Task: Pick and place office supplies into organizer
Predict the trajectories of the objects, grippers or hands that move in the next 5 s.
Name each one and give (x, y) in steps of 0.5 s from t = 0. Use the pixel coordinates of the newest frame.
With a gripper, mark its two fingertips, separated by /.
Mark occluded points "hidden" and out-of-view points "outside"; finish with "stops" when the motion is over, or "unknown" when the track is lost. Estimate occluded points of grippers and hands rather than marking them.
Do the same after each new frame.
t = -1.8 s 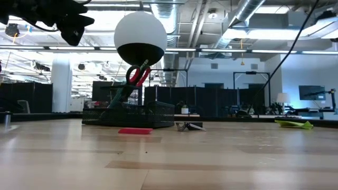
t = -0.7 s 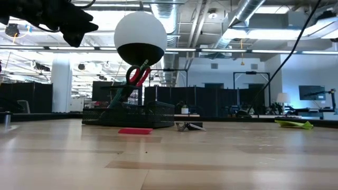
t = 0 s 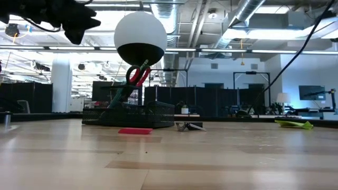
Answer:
green pencil: hidden hidden (252, 132) (217, 131) (219, 131) (219, 131) (219, 131) (219, 131) (219, 131) (220, 131) (226, 129)
robot's left gripper: (100, 23)/(96, 16) (102, 8)/outside (102, 11)/(98, 3) (101, 19)/(97, 10) (100, 24)/(96, 15) (100, 23)/(96, 15) (99, 21)/(95, 12) (99, 23)/(95, 14) (98, 26)/(94, 17) (98, 27)/(94, 18) (97, 30)/(93, 22)
robot's right gripper: outside outside (304, 120)/(313, 118) (182, 98)/(191, 101) (188, 95)/(195, 98) (232, 90)/(234, 91) (252, 44)/(257, 47) (234, 80)/(238, 82) (217, 111)/(226, 112) (210, 135)/(222, 136) (215, 140)/(225, 137)

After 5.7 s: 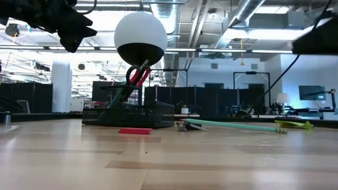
green pencil: (234, 126) (234, 126) (234, 126) (234, 126) (234, 126) (234, 126) (234, 126) (234, 126) (234, 127) (220, 130) (218, 130)
black binder clip: (188, 127) (188, 127) (188, 127) (188, 127) (188, 127) (188, 127) (188, 127) (188, 127) (187, 127) (129, 140) (119, 142)
robot's right gripper: (291, 47)/(290, 52) (285, 93)/(284, 96) (266, 103)/(262, 104) (259, 110)/(254, 112) (260, 115)/(255, 116) (240, 103)/(236, 105) (244, 86)/(239, 90) (233, 112)/(229, 114) (239, 126)/(234, 126) (220, 139)/(217, 137) (212, 139)/(210, 139)

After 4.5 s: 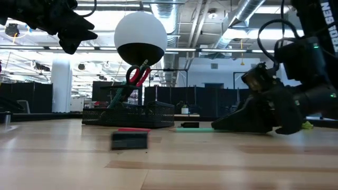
green pencil: (220, 130) (218, 130) (219, 130) (217, 130) (210, 121) (184, 75) (158, 29) (148, 14) (142, 7) stops
black binder clip: (129, 140) (119, 142) stops
robot's left gripper: (97, 36)/(94, 28) (97, 36)/(94, 28) (97, 36)/(94, 28) (98, 37)/(95, 29) (98, 37)/(95, 29) (98, 37)/(95, 29) (98, 36)/(96, 28) (102, 6)/outside outside outside outside
robot's right gripper: (220, 139)/(217, 137) (212, 139)/(210, 139) (222, 145)/(217, 142) (200, 146)/(195, 143) (196, 146)/(194, 145) (169, 117)/(169, 118) (138, 6)/(139, 10) outside outside outside outside

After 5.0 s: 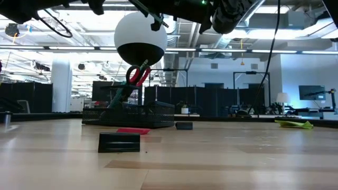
green pencil: (142, 6) (144, 2) (143, 10) (138, 35) (124, 48) (105, 53) (116, 71) (122, 85) (120, 90) stops
red eraser: (134, 131) (134, 131) (134, 131) (134, 131) (134, 131) (134, 131) (134, 131) (134, 131) (134, 131) (132, 129) (127, 120)
robot's left gripper: outside outside outside outside (123, 9)/(123, 9) (104, 19)/(104, 19) (117, 43)/(118, 43) (125, 41)/(128, 39) (132, 11)/(131, 3) (128, 2)/outside (127, 5)/outside
robot's right gripper: outside outside outside outside outside outside outside outside/(154, 3) (126, 87)/(133, 90) (122, 134)/(131, 134) (124, 136)/(130, 136)

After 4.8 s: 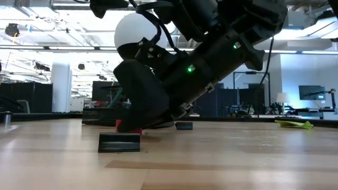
red eraser: (129, 127) (124, 110) (118, 81) (110, 73) (104, 92) (108, 103) (108, 109) (107, 115) (107, 118) stops
robot's left gripper: (128, 5)/outside outside outside outside outside outside outside outside (103, 2)/outside (102, 2)/outside (102, 6)/(101, 0)
robot's right gripper: (125, 139)/(133, 138) (113, 109)/(115, 109) (110, 79)/(111, 79) (104, 75)/(104, 75) (98, 91)/(98, 91) (102, 100)/(104, 100) (97, 100)/(105, 101) (101, 103)/(111, 102) (86, 75)/(96, 76) (177, 36)/(182, 34) (203, 46)/(212, 50)

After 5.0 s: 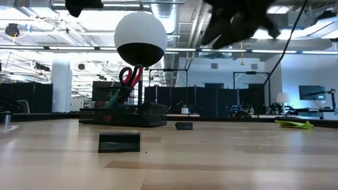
robot's left gripper: (102, 6)/(101, 0) (107, 12)/(105, 7) (107, 12)/(105, 6) (107, 13)/(106, 9) (108, 14)/(107, 10) (108, 14)/(107, 10) (108, 14)/(107, 10) (108, 14)/(107, 10) (108, 14)/(107, 10) (106, 17)/(106, 14) (106, 18)/(105, 15)
robot's right gripper: (203, 46)/(212, 50) (176, 99)/(186, 103) (147, 100)/(156, 104) (179, 96)/(189, 99) (177, 104)/(187, 106) (176, 103)/(186, 106) (169, 102)/(185, 109) (168, 100)/(191, 109) (168, 116)/(191, 124) (168, 122)/(193, 128) (168, 126)/(193, 132)

